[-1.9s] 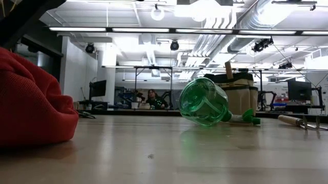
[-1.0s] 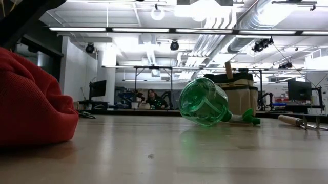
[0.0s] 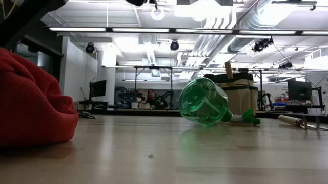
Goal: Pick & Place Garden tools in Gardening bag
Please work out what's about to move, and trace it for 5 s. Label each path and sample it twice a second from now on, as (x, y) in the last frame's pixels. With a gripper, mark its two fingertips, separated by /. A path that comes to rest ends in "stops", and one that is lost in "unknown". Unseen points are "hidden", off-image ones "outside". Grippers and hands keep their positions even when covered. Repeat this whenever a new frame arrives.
wooden-handled garden trowel: hidden hidden (191, 17) (205, 42) (218, 57) (225, 62) (229, 66) (231, 68) (233, 71) (231, 76) (220, 83)
beige and green gardening bag: (231, 96) (231, 96) (231, 96) (231, 96) (231, 96) (234, 96) (237, 96) (239, 97) stops
wooden-handled garden tool: (231, 84) (231, 84) (231, 84) (231, 84) (231, 84) (237, 85) (241, 86) (243, 87) (245, 88) (245, 88) (235, 88)
robot's right gripper: outside outside outside (214, 29)/(217, 31) (226, 39)/(230, 41) (232, 45)/(236, 46) (234, 49)/(238, 50) (235, 52)/(239, 53) (237, 55)/(241, 56) (238, 58)/(242, 59) (225, 67)/(228, 68)

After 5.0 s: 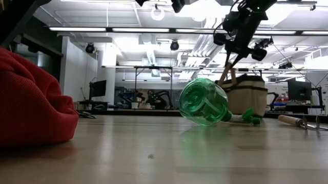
wooden-handled garden trowel: (220, 83) (217, 83) (210, 84) stops
wooden-handled garden tool: (235, 88) (230, 88) (225, 88) stops
robot's right gripper: (225, 67)/(228, 68) (222, 67)/(227, 69) (214, 63)/(222, 67) (211, 61)/(214, 63) (195, 50)/(195, 50) (201, 56)/(201, 56) (207, 60)/(207, 60) (202, 59)/(202, 59) (203, 59)/(203, 59) (203, 68)/(203, 68) (209, 69)/(209, 69)

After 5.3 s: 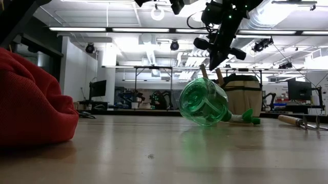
robot's left gripper: outside outside (161, 6)/outside (161, 17)/(158, 8) (162, 27)/(160, 17) (137, 39)/(137, 31) (133, 41)/(134, 33) stops
robot's right gripper: (210, 70)/(210, 70) (203, 68)/(203, 68) (207, 58)/(208, 58) (208, 53)/(208, 53) (218, 57)/(218, 57) (206, 63)/(206, 63) (205, 77)/(205, 77) (204, 86)/(204, 86) (206, 82)/(206, 82) (200, 58)/(200, 58) (204, 44)/(209, 45)

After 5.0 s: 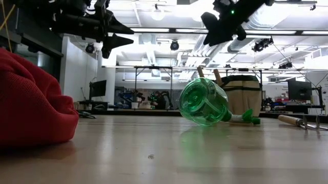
wooden-handled garden trowel: (206, 86) (206, 86) (206, 86) (206, 86) (206, 86) (207, 86) (211, 86) (215, 86) (222, 86) (228, 84) (235, 81)
beige and green gardening bag: (236, 96) (236, 96) (236, 96) (236, 96) (236, 96) (236, 96) (240, 97) (245, 97) (252, 97) (258, 96) (265, 96)
wooden-handled garden tool: (222, 89) (222, 89) (222, 89) (222, 89) (222, 89) (222, 89) (226, 89) (231, 89) (240, 88) (245, 88) (250, 88)
robot's right gripper: (204, 44)/(209, 45) (193, 40)/(201, 42) (190, 57)/(199, 58) (195, 64)/(203, 64) (195, 71)/(204, 70) (202, 71)/(204, 71) (207, 71)/(209, 70) (212, 70)/(214, 70) (215, 71)/(217, 70) (221, 69)/(223, 68) (227, 64)/(229, 64)

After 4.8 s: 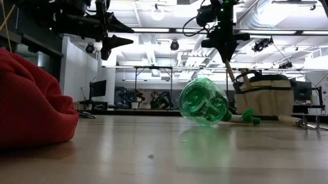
wooden-handled garden trowel: (234, 81) (236, 81) (238, 81) (240, 81) (241, 81) (244, 84) (244, 86) (242, 88) (240, 88) (242, 90) (242, 91)
robot's right gripper: (226, 63)/(229, 62) (230, 64)/(232, 64) (234, 64)/(237, 63) (241, 62)/(244, 61) (240, 62)/(244, 61) (247, 69)/(251, 67) (246, 70)/(251, 67) (245, 61)/(255, 57) (233, 58)/(233, 58) (238, 70)/(238, 70) (245, 69)/(245, 69)

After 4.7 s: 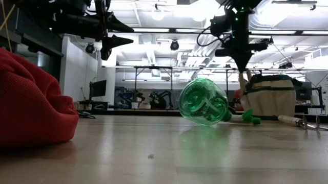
robot's left gripper: (133, 40)/(134, 31) (133, 41)/(134, 31) (133, 40)/(133, 31) (123, 40)/(123, 31) (108, 46)/(107, 37) (92, 43)/(90, 33) (77, 48)/(76, 39) (68, 52)/(67, 41) stops
robot's right gripper: (243, 72)/(243, 72) (247, 63)/(247, 63) (264, 46)/(264, 46) (294, 48)/(294, 48) outside outside outside outside outside outside outside

